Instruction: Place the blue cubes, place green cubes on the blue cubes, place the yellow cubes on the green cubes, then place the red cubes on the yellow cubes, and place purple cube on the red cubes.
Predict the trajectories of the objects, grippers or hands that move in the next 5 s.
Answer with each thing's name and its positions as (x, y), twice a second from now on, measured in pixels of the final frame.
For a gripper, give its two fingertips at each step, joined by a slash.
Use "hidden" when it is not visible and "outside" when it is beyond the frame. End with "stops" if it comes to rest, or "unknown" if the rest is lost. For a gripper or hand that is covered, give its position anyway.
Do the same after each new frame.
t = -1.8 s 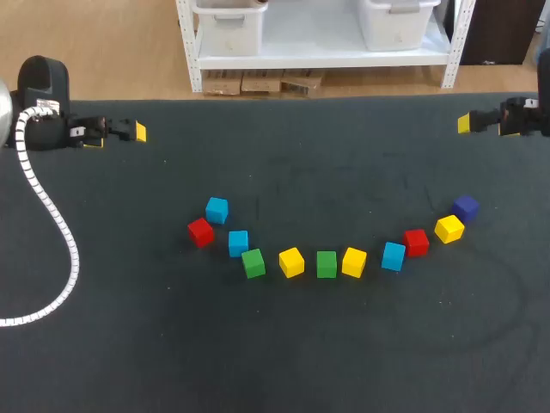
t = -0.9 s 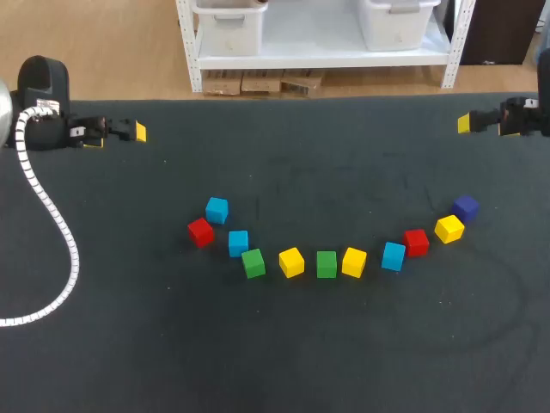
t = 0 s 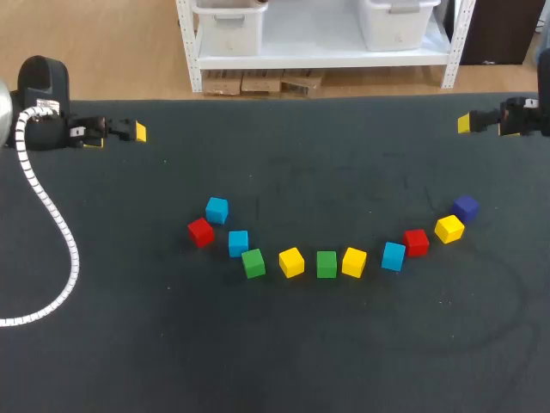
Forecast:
robot's right gripper: (462, 129)/(501, 132) (462, 129)/(501, 132) (462, 129)/(501, 132) (453, 124)/(491, 122) (429, 155)/(462, 136) (422, 229)/(436, 189) (415, 254)/(415, 208) (409, 248)/(408, 204) (409, 263)/(407, 219) (403, 277)/(404, 232) (396, 278)/(397, 235)

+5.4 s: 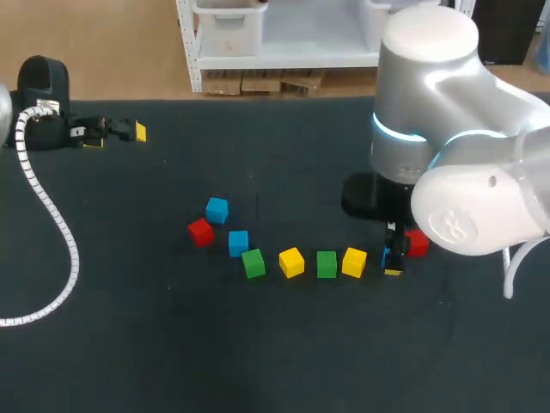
light blue cube: (393, 256) (377, 236) (361, 216) (345, 195) (336, 192) stops
robot's right gripper: (393, 273)/(394, 240) (389, 251)/(389, 236) (361, 215)/(358, 201) (346, 202)/(344, 189) (337, 198)/(336, 187) (336, 200)/(334, 186) (335, 204)/(332, 172) (356, 193)/(353, 159) (393, 184)/(390, 148) (423, 175)/(427, 137) (448, 169)/(458, 129)

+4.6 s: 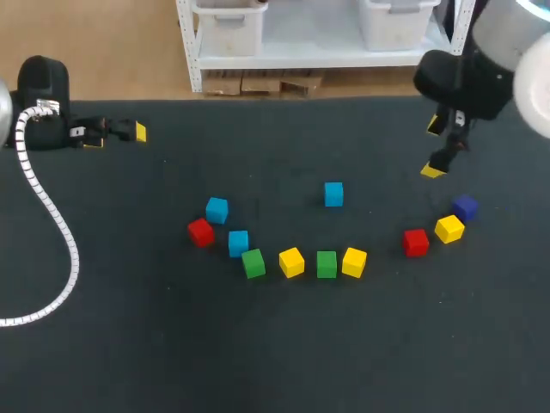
robot's left gripper: (101, 141)/(141, 136) (101, 141)/(141, 136) (101, 141)/(141, 136) (101, 141)/(141, 136) (101, 141)/(141, 136) (100, 135)/(140, 132) (145, 129)/(184, 145) (189, 163)/(222, 191) (191, 187)/(233, 203) (195, 191)/(236, 205) (198, 196)/(224, 205)
robot's right gripper: (428, 173)/(433, 134) (454, 168)/(465, 128) (474, 172)/(489, 131) (481, 179)/(496, 137) stops

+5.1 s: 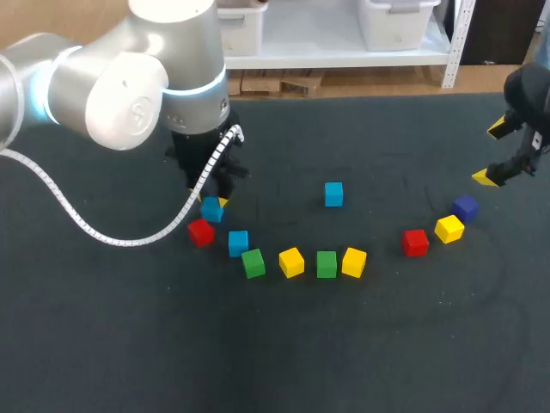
light blue cube: (212, 209) (235, 202) (258, 194) (275, 193) (288, 195) (302, 198) (307, 198) stops
robot's left gripper: (201, 197)/(220, 203) (213, 186)/(225, 193) (256, 169)/(263, 180) (288, 184)/(289, 197) (312, 180)/(311, 192) (315, 186)/(313, 197) (318, 186)/(316, 197) (318, 185)/(316, 199) (305, 169)/(307, 202) (306, 184)/(309, 203) (306, 186)/(308, 198)

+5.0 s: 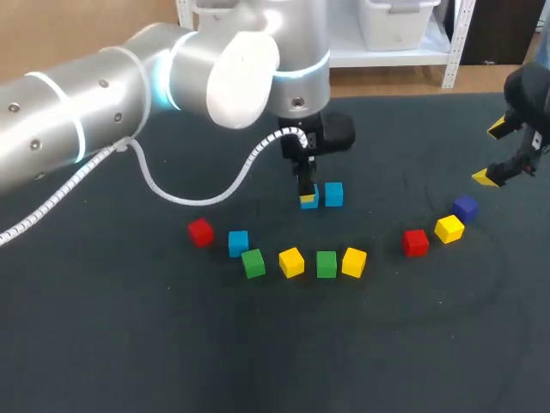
robot's left gripper: (306, 186)/(308, 198) (308, 185)/(309, 196) (310, 187)/(311, 198) (311, 187)/(311, 198) (309, 177)/(312, 202) (286, 155)/(295, 190) (255, 161)/(273, 194) (234, 176)/(254, 213) (222, 195)/(232, 237) (225, 202)/(226, 244) (235, 207)/(235, 248)

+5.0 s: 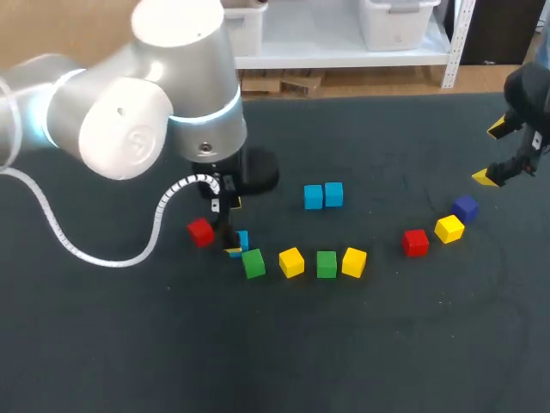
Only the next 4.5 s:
light blue cube: (239, 244) (238, 235) (240, 227) (259, 214) (280, 205) (286, 197) (289, 195) stops
robot's left gripper: (235, 207)/(235, 248) (237, 211)/(237, 243) (239, 220)/(239, 233) (253, 207)/(254, 221) (279, 198)/(280, 211) (283, 191)/(284, 203) (288, 188)/(289, 201) (290, 188)/(291, 200) (290, 189)/(291, 201) (290, 181)/(292, 209)

